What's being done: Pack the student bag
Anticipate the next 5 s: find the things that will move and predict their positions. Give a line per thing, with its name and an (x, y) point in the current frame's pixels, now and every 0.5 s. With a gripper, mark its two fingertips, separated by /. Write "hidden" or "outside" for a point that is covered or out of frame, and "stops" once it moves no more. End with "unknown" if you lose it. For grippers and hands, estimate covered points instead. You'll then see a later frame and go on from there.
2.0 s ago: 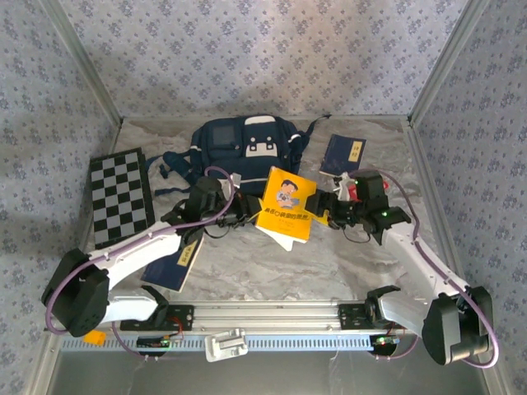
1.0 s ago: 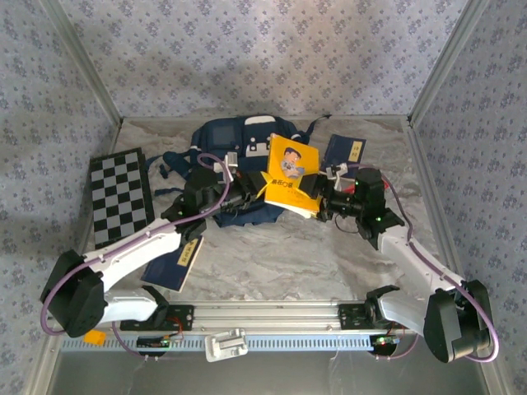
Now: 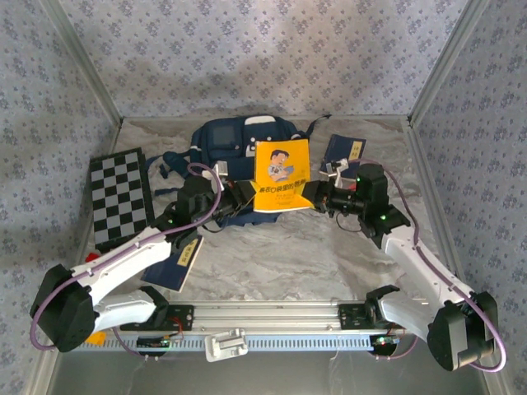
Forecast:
yellow book: (282, 176) (297, 184) (310, 194) (315, 199) stops
robot's left gripper: (258, 188)/(258, 187) (247, 194)/(254, 191) (234, 204)/(249, 212) (242, 203)/(256, 215) (244, 190)/(256, 200) (248, 196)/(260, 206) (248, 195)/(255, 201) (251, 193)/(256, 197) (255, 190)/(258, 192) (257, 193)/(262, 197) (260, 193)/(260, 193)
robot's right gripper: (295, 192)/(296, 194) (304, 194)/(305, 195) (322, 207)/(323, 209) (325, 211)/(326, 212) stops

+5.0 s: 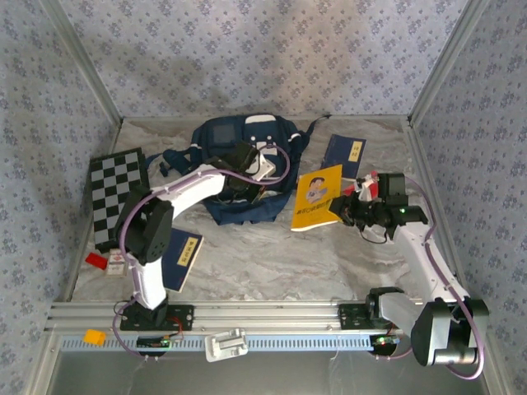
yellow book: (317, 197) (314, 208) (301, 210) (280, 204) (266, 195) (251, 187) (244, 194) (238, 200) (236, 195) (231, 183) hidden
navy backpack: (245, 167) (247, 170) (247, 174) (246, 180) (241, 183) (236, 186) stops
robot's left gripper: (260, 193)/(260, 193) (265, 176)/(265, 176) (265, 159)/(265, 159) (267, 159)/(267, 159) (263, 157)/(263, 157) (260, 154)/(260, 154) (260, 158)/(260, 158) (256, 160)/(256, 160) (258, 160)/(258, 160) (257, 159)/(257, 159) (254, 171)/(254, 171)
robot's right gripper: (326, 209)/(328, 210) (331, 215)/(332, 216) (320, 224)/(322, 225) (291, 212)/(293, 214) (262, 187)/(263, 188) (259, 197)/(261, 198) (250, 201)/(258, 205) (253, 214)/(267, 216) (245, 226)/(252, 226) (235, 205)/(242, 206) (259, 216)/(272, 216)

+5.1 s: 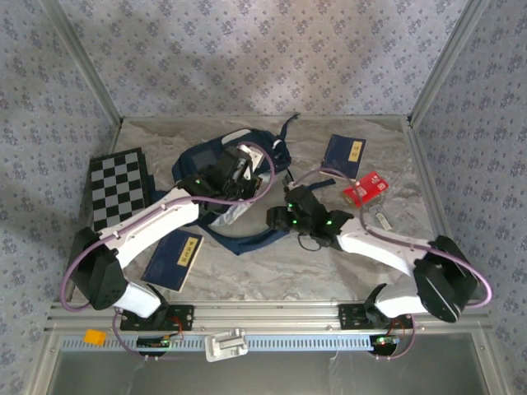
dark blue book with yellow label: (343, 157) (343, 157) (343, 157) (343, 157) (341, 164) (339, 171) (338, 177) stops
robot's left gripper: (254, 179)/(254, 179) (270, 207)/(277, 210) (281, 188)/(294, 189) (283, 183)/(297, 182) (280, 183)/(294, 182) (279, 183)/(294, 182) (285, 195)/(300, 193) (296, 201)/(311, 201) (306, 184)/(321, 184) (310, 178)/(322, 176) (309, 182)/(317, 181)
robot's right gripper: (270, 215)/(284, 216) (320, 209)/(336, 215) (340, 180)/(355, 190) (346, 162)/(360, 172) (346, 168)/(356, 174) (346, 182)/(346, 183) (349, 215)/(349, 215) (338, 206)/(347, 212) (339, 196)/(346, 203) (338, 195)/(345, 202) (334, 188)/(342, 195)

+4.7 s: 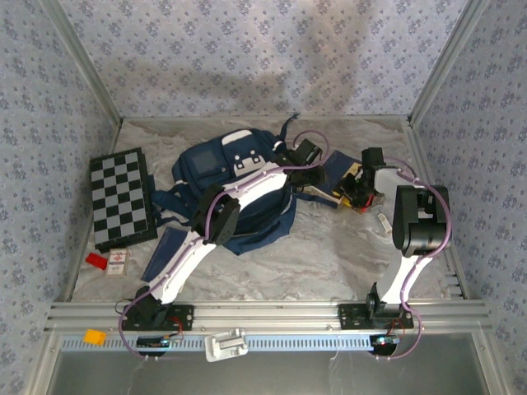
dark blue book with yellow label: (338, 177) (336, 175) (335, 175) (332, 175) (328, 176) (324, 176) (324, 176) (324, 175) (325, 175) (327, 173) (320, 170)
robot's left gripper: (309, 181)/(320, 179) (309, 183)/(316, 182) (308, 184)/(316, 182) (308, 184)/(316, 183) (304, 184)/(312, 183) (297, 184)/(306, 183) (297, 185)/(306, 183) (298, 185)/(306, 184) (298, 185)/(306, 184) (301, 182)/(313, 181) (271, 169)/(287, 165)
robot's right gripper: (335, 193)/(343, 200) (337, 185)/(344, 192) (337, 181)/(342, 187) (344, 186)/(350, 191) (340, 182)/(350, 188) (330, 180)/(342, 188) (329, 183)/(339, 189) (331, 173)/(337, 177) (330, 176)/(334, 179) (335, 177)/(335, 177) (326, 155)/(327, 155)

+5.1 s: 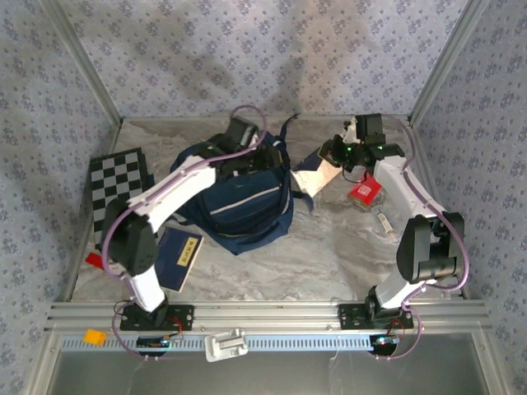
dark blue book with yellow label: (319, 169) (282, 153) (250, 187) (244, 196) (240, 197) (239, 196) (254, 191) (285, 185) (300, 194) (315, 203) (317, 205)
robot's left gripper: (260, 166)/(277, 160) (217, 178)/(233, 168) (200, 200)/(214, 188) (215, 211)/(225, 203) (220, 212)/(226, 207) (221, 212)/(226, 209) (219, 212)/(226, 207) (221, 207)/(239, 207) (249, 209)/(265, 221) (253, 206)/(263, 214) (259, 201)/(259, 201)
robot's right gripper: (320, 154)/(320, 154) (283, 142)/(283, 142) (248, 189)/(250, 190) (254, 200)/(268, 203) (246, 205)/(260, 209) (244, 202)/(252, 205) (256, 205)/(257, 206) (298, 200)/(299, 200) (322, 215)/(323, 216) stops

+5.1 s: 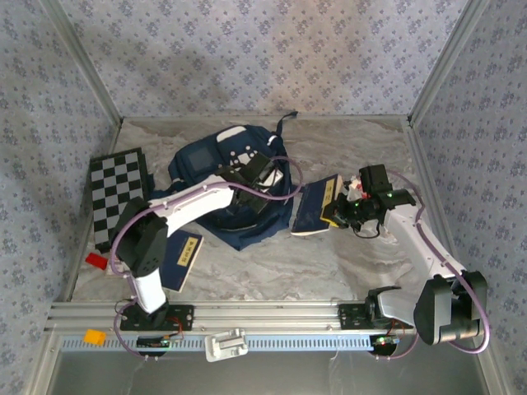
dark blue book with yellow label: (317, 205) (296, 204) (263, 202) (238, 184) (237, 184) (236, 184) (236, 184) (234, 183) hidden hidden hidden
robot's left gripper: (258, 196)/(258, 196) (248, 165)/(248, 165) (247, 158)/(247, 158) (242, 152)/(242, 152) (242, 152)/(242, 152) (242, 152)/(242, 152) (242, 150)/(242, 150) (243, 150)/(243, 150) (243, 156)/(243, 156) (211, 178)/(226, 178) (192, 213)/(206, 206)
robot's right gripper: (322, 217)/(323, 218) (302, 217)/(304, 218) (270, 211)/(271, 211) (246, 193)/(253, 196) (250, 200)/(260, 203) (253, 202)/(253, 202) (256, 197)/(264, 196) (254, 202)/(255, 202) (259, 195)/(263, 196) (277, 205)/(284, 205) (264, 222)/(272, 222)

